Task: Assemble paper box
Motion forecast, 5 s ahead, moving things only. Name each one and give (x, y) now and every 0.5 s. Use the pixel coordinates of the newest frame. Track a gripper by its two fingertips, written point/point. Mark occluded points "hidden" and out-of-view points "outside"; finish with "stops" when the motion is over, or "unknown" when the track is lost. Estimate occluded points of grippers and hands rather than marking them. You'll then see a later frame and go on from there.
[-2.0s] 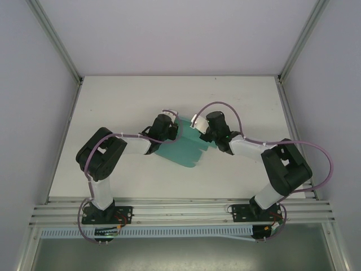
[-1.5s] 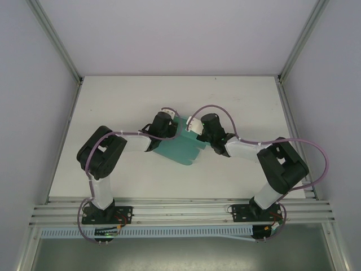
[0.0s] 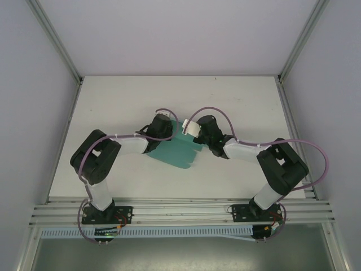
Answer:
teal paper box: (175, 142) (174, 142) (177, 143) (177, 143) (177, 143) (176, 141) (176, 138) (175, 135) (173, 131) (174, 129) (177, 128)
robot's left gripper: (165, 125)/(165, 125) (161, 123)/(168, 124) (157, 125)/(170, 128) (162, 119)/(171, 122) (165, 120)/(171, 122) (170, 120)/(171, 120) (165, 119)/(166, 119) (163, 114)/(164, 114) (158, 114)/(158, 114) (159, 113)/(159, 113) (164, 110)/(164, 110)
robot's right gripper: (196, 123)/(196, 123) (197, 123)/(198, 123) (198, 123)/(198, 123) (199, 123)/(199, 123) (199, 124)/(199, 124) (199, 123)/(199, 123) (195, 118)/(210, 104) (202, 113)/(221, 102) (191, 109)/(210, 102) (191, 102)/(211, 105) (205, 109)/(228, 109)

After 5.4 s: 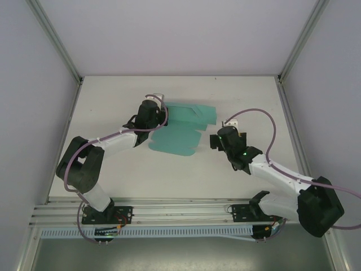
robot's right gripper: (216, 133)/(236, 132) (209, 125)/(229, 122) (205, 123)/(225, 118) (201, 123)/(218, 114) (206, 116)/(224, 109) (206, 120)/(226, 114) (214, 132)/(234, 129) (205, 121)/(225, 117) (193, 122)/(212, 117) (194, 119)/(213, 114) (227, 115)/(250, 117)

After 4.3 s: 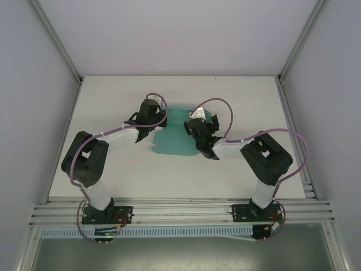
teal paper box: (178, 130) (180, 131) (181, 132) (177, 133) (174, 133) (173, 133) (172, 135) (171, 138) (171, 135) (176, 132) (182, 132)
robot's right gripper: (192, 119)/(211, 114) (207, 117)/(229, 114) (235, 118)/(255, 121) (208, 121)/(223, 119) (194, 123)/(205, 120) (187, 125)/(197, 121) (183, 128)/(193, 124) (181, 131)/(190, 127) (180, 127)/(189, 124) (185, 121)/(190, 120) (191, 121)/(197, 120)

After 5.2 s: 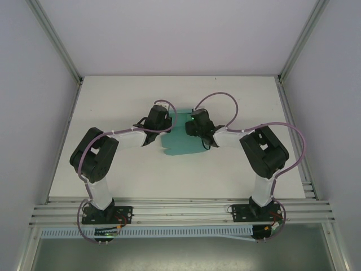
teal paper box: (183, 132) (184, 131) (184, 132) (183, 138) (182, 141) (180, 141) (178, 140) (177, 139) (178, 137) (182, 136) (187, 135)
robot's right gripper: (190, 123)/(199, 121) (192, 121)/(198, 120) (206, 120)/(209, 120) (211, 126)/(219, 125) (229, 121)/(238, 122) (204, 127)/(212, 127) (194, 127)/(201, 125) (188, 129)/(194, 127) (185, 128)/(193, 125) (194, 122)/(195, 122) (202, 121)/(203, 121)

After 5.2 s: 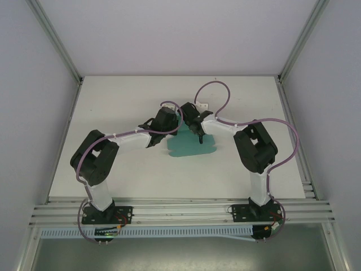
teal paper box: (190, 134) (188, 134) (183, 134) (182, 133) (183, 132) (184, 131) (186, 132) (189, 133) (189, 133) (186, 132) (185, 131)
robot's right gripper: (204, 121)/(205, 121) (202, 120)/(204, 120) (194, 121)/(208, 120) (193, 120)/(206, 118) (192, 122)/(203, 121) (195, 119)/(198, 119) (200, 119)/(201, 119) (207, 121)/(208, 121) (202, 119)/(204, 119) (198, 119)/(204, 119) (196, 119)/(204, 119)

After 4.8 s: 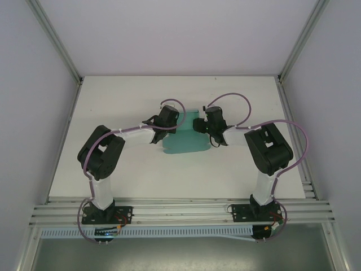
robot's right gripper: (196, 120)/(204, 119) (194, 118)/(202, 118) (193, 117)/(201, 118) (193, 117)/(199, 117) (196, 117)/(197, 117) (199, 118)/(200, 118) (199, 117)/(200, 117) (199, 118)/(203, 118) (197, 119)/(201, 119) (198, 119)/(198, 119) (202, 121)/(203, 121)

